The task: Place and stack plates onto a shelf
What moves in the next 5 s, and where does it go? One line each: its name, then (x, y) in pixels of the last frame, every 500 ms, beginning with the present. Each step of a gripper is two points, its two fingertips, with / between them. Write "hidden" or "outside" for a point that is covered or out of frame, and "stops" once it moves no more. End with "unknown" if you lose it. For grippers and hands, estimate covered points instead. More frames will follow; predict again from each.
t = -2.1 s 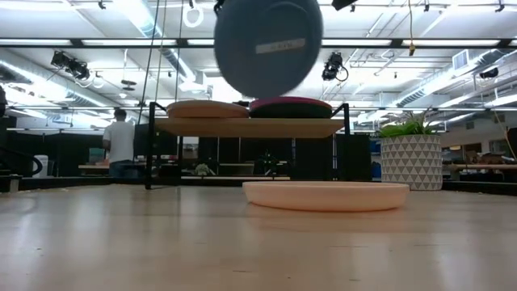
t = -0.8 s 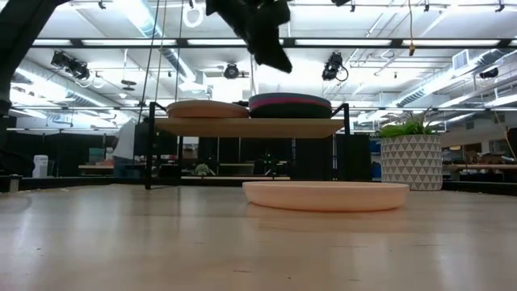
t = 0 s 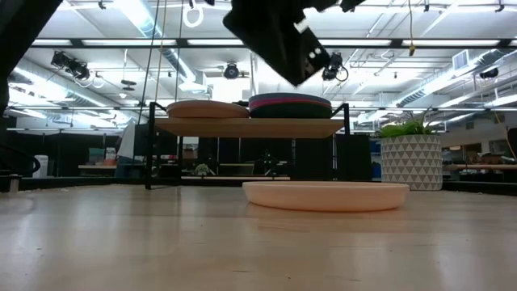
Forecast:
peach plate: (326, 196) (325, 196) (316, 196) (260, 74) (233, 65) (213, 89) (205, 99) stops
robot's left gripper: (293, 79)/(277, 64) (274, 176)/(258, 170) (261, 198)/(259, 198) (258, 10)/(258, 10) (216, 56)/(216, 56) (210, 92)/(210, 91) (214, 74)/(217, 68) (234, 41)/(232, 30) (189, 49)/(188, 33) (186, 6)/outside outside
robot's right gripper: (341, 9)/(343, 12) outside/(351, 3) outside/(350, 2) outside/(348, 1) outside outside outside/(337, 5) (370, 17)/(364, 29) (507, 69)/(481, 87) outside outside

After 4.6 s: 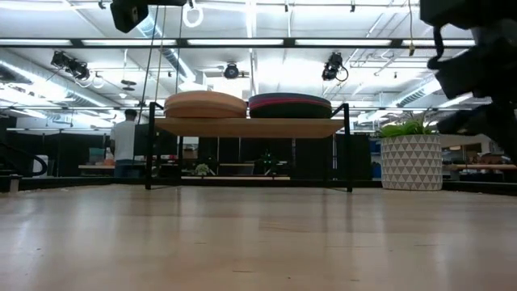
pale green plate: hidden hidden (489, 44) (434, 24) (378, 8) (346, 5) (315, 2) (260, 2) (219, 35) (208, 67) (206, 91)
robot's left gripper: (186, 3)/outside outside outside outside outside outside outside outside (209, 38)/(209, 39) (208, 69)/(208, 70) (210, 70)/(211, 70)
robot's right gripper: outside outside outside (454, 55)/(454, 55) (390, 35)/(390, 36) (356, 29)/(356, 31) (344, 6)/(347, 19) outside/(334, 4) outside stops

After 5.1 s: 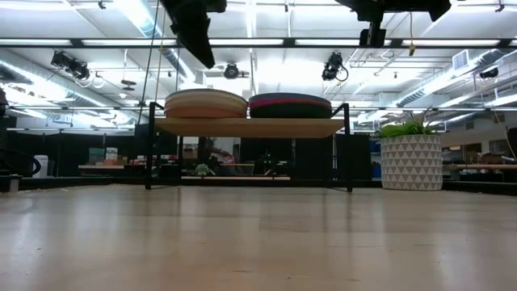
robot's left gripper: (210, 69)/(212, 67) (227, 23)/(229, 7) (214, 9)/outside (181, 29)/(181, 25) (163, 57)/(163, 57) (152, 59)/(152, 59) (132, 67)/(132, 67) stops
robot's right gripper: outside outside (374, 17)/(372, 28) (391, 58)/(390, 64) (395, 93)/(395, 95) (393, 99)/(393, 101) stops

